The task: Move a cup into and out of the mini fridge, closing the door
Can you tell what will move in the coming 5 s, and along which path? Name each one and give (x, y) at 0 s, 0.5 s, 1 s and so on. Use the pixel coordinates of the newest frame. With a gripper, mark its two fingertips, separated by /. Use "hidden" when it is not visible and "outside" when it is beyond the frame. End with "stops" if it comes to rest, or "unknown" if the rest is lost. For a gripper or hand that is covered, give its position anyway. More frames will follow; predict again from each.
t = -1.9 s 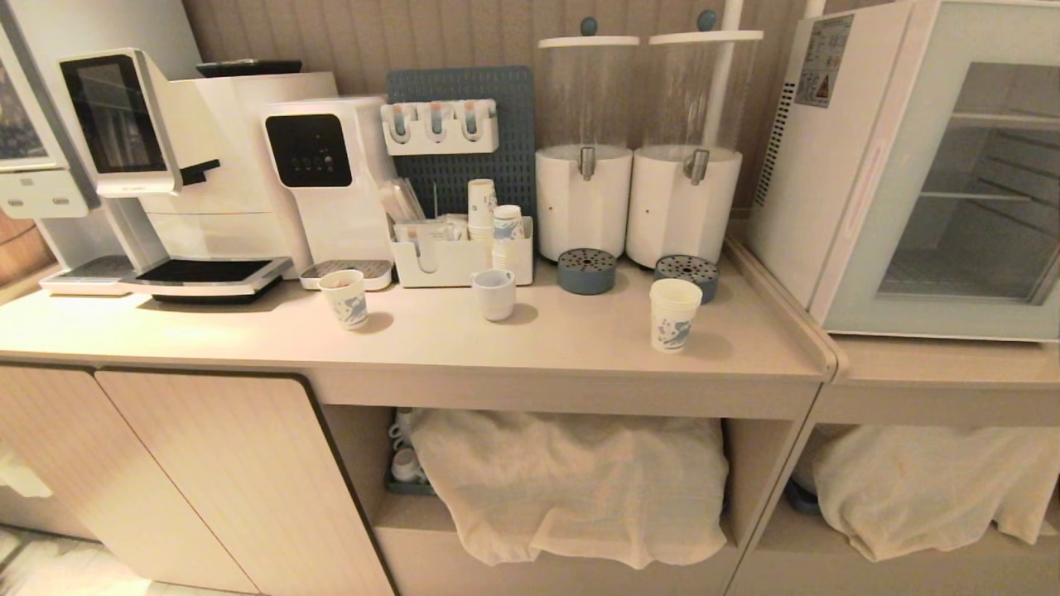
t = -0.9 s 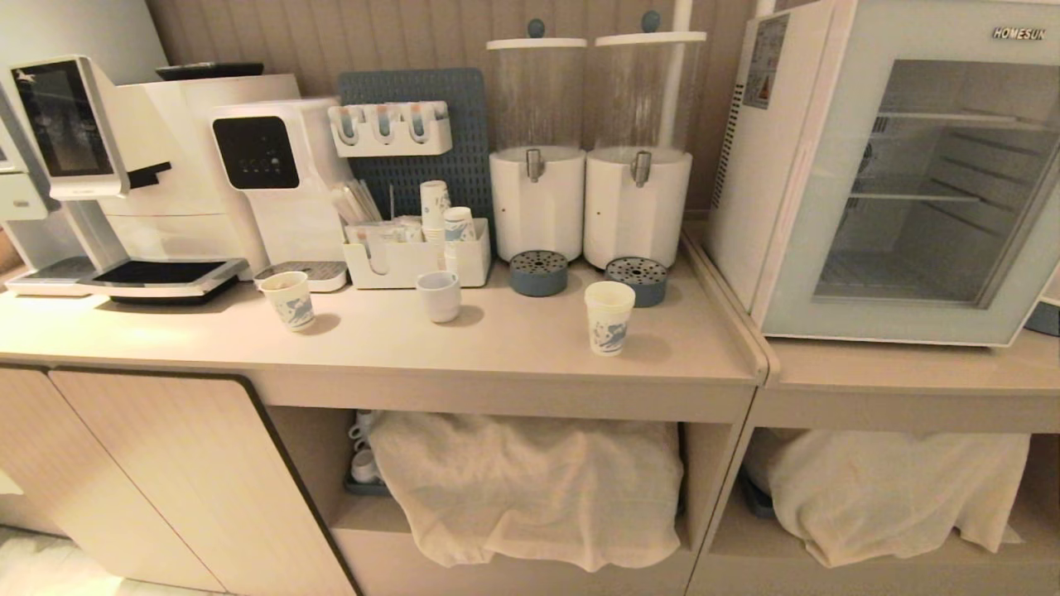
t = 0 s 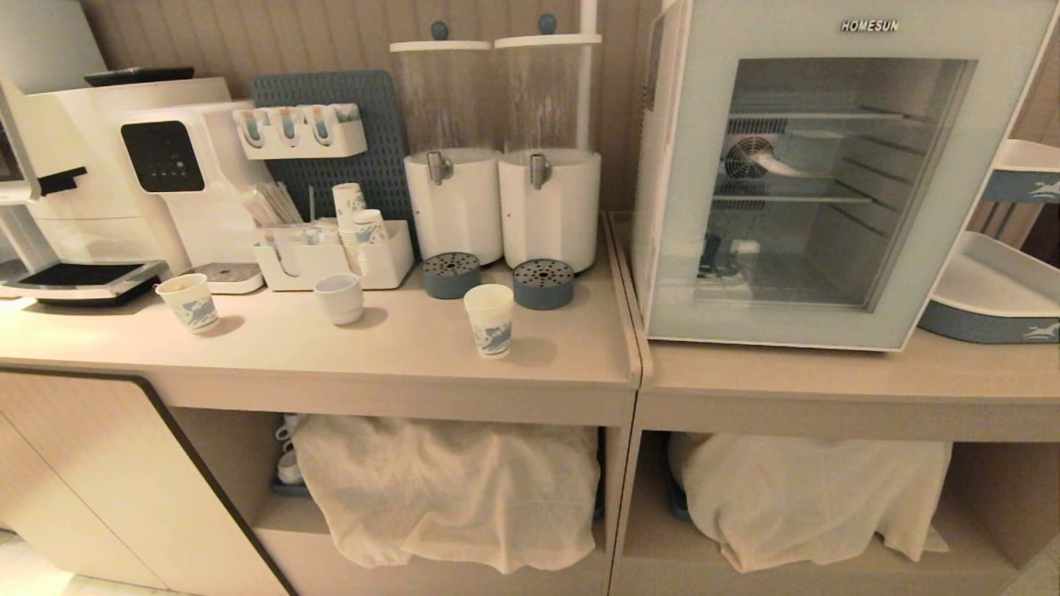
mini fridge glass door: (823, 172) (757, 172) (682, 174) (684, 174) (686, 174) (709, 186) (727, 196) stops
white paper cup with blue print: (490, 321) (428, 323) (369, 324) (372, 323) (374, 321) (362, 343) (351, 361) stops
robot's left gripper: outside outside outside outside outside outside outside outside outside (243, 319)/(280, 332) (373, 260)/(391, 287)

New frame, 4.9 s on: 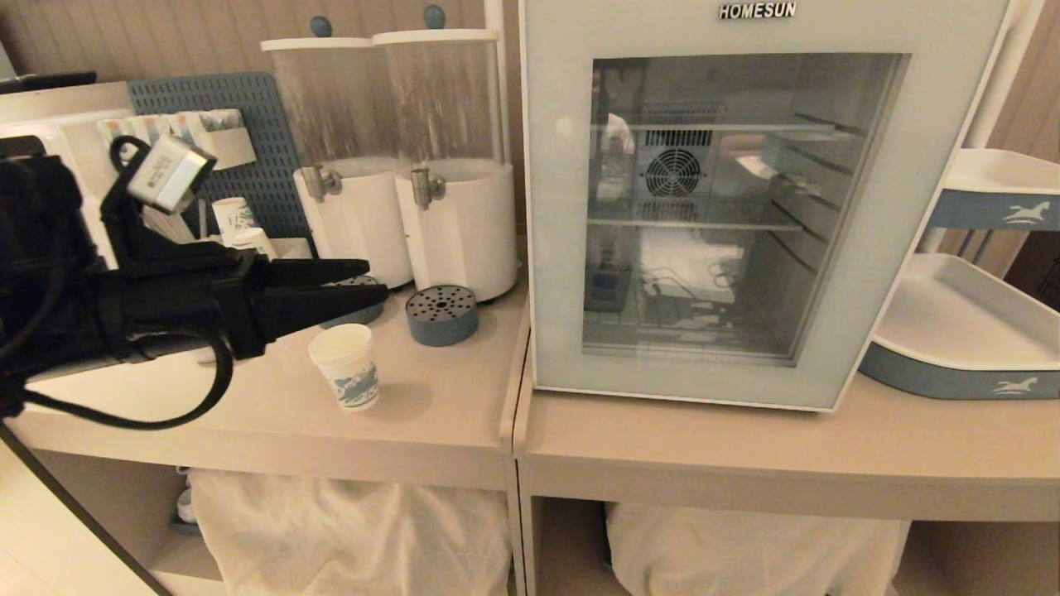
mini fridge glass door: (734, 200) (734, 200) (734, 200) (734, 200) (734, 200) (736, 201) (738, 202) (751, 216) (765, 232) (834, 252) (903, 271)
robot's left gripper: (361, 264)/(380, 288) (456, 235)/(469, 267) (515, 245)/(527, 275) (515, 244)/(528, 273) (530, 242)/(544, 269) (541, 249)/(555, 276) (546, 267)/(554, 288) (557, 269)/(564, 294) (592, 326)/(597, 388) (709, 374)/(796, 535) (969, 507)/outside

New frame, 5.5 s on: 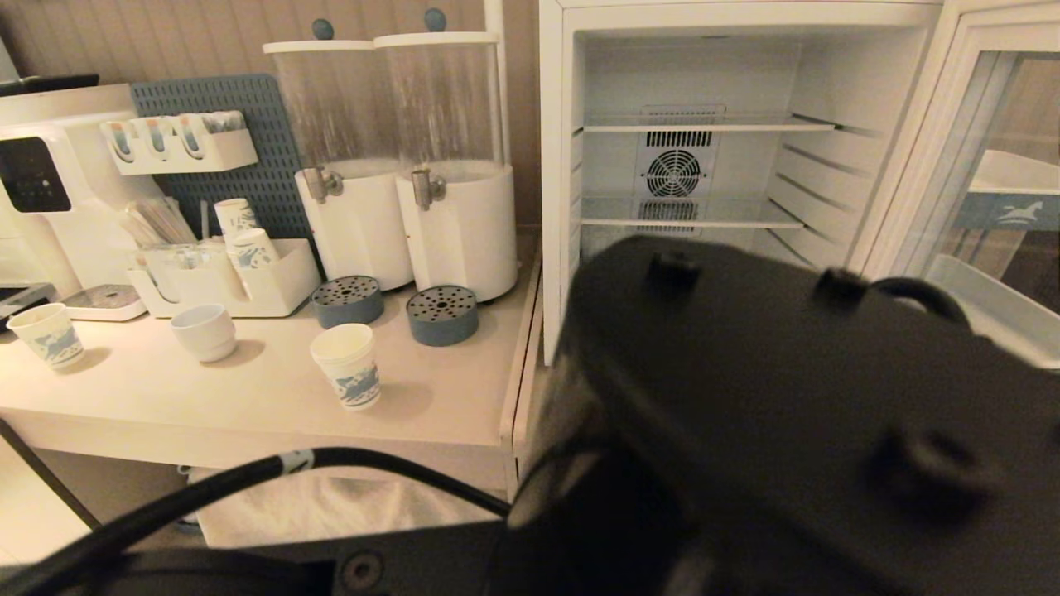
mini fridge glass door: (967, 290) (959, 293) (957, 293) (957, 293) (957, 293) (957, 293) (957, 293) (957, 293) (956, 293) (945, 290) (919, 273)
white paper cup with blue print: (346, 368) (346, 368) (346, 368) (346, 368) (346, 368) (346, 368) (346, 368) (346, 368) (348, 364) (363, 341) (381, 313)
robot's left gripper: outside (656, 392)/(791, 465) (425, 318)/(440, 320) (168, 393)/(173, 393) outside outside outside outside stops

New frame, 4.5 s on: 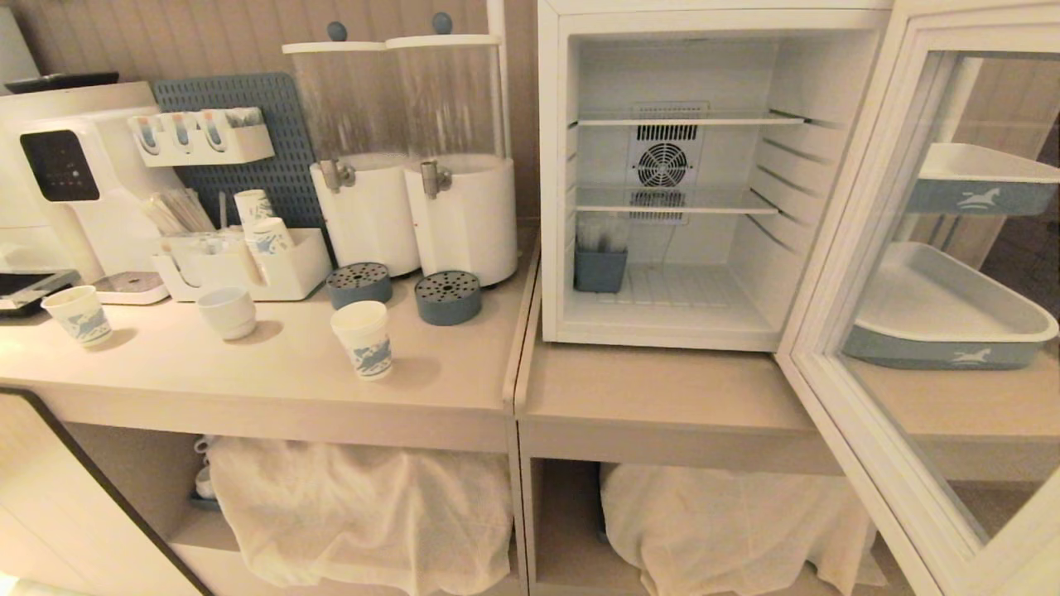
mini fridge glass door: (944, 290) (920, 273) (927, 270) (963, 262) (991, 258) (1008, 271) (1020, 285) (1026, 297) (1037, 323) (1049, 352) hidden
white paper cup with blue print: (364, 339) (381, 313) (388, 311) (450, 310) (511, 307) (550, 304) (596, 297) (619, 295) (631, 314) (642, 338) (649, 351)

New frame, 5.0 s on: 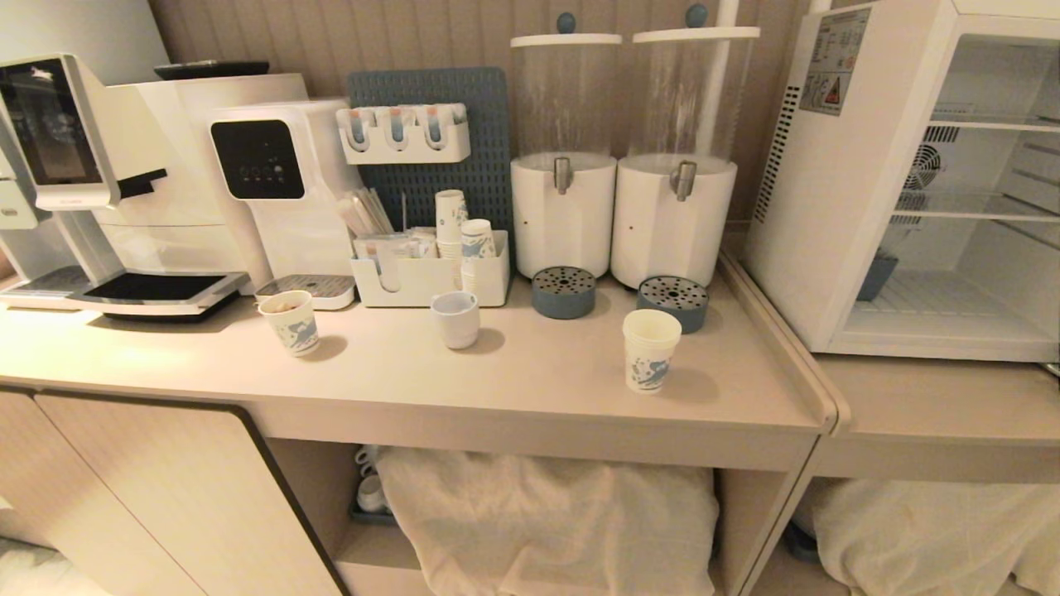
robot's right gripper: outside outside outside outside (1021, 394)/(1021, 393) (813, 358)/(815, 357) (701, 374)/(727, 353) (655, 393)/(690, 362) (638, 387)/(677, 356) (622, 381)/(661, 350) (624, 379)/(647, 361)

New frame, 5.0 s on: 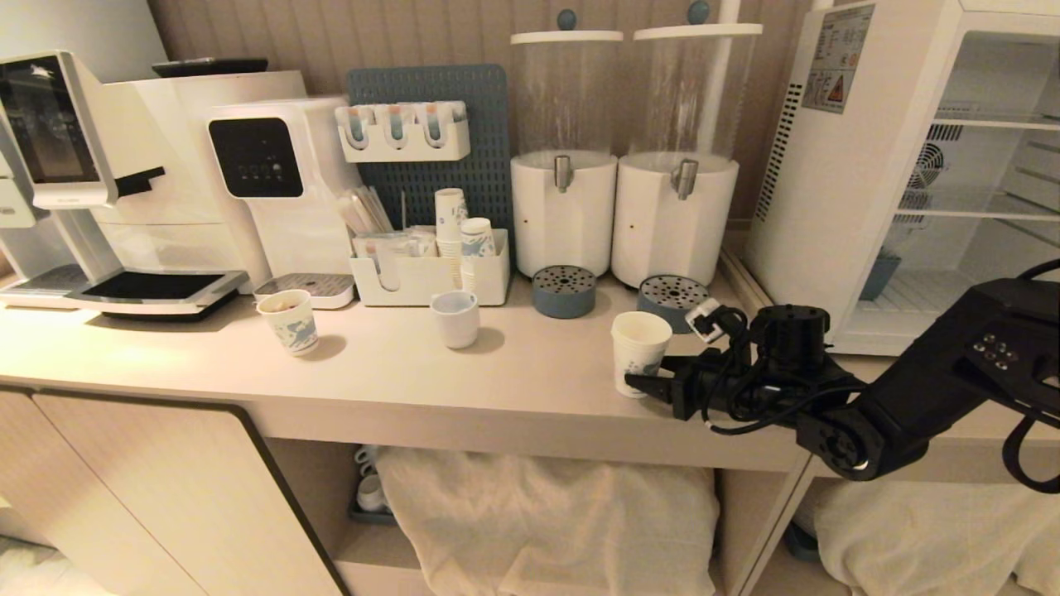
white paper cup with blue print: (639, 354) (642, 352) (691, 323) (821, 386) (952, 450) (1038, 492) hidden hidden hidden hidden hidden
robot's right gripper: (624, 379)/(647, 361) (627, 378)/(646, 363) (674, 350)/(694, 335) (831, 327)/(854, 312) (1029, 402)/(1043, 383) outside outside outside outside outside outside

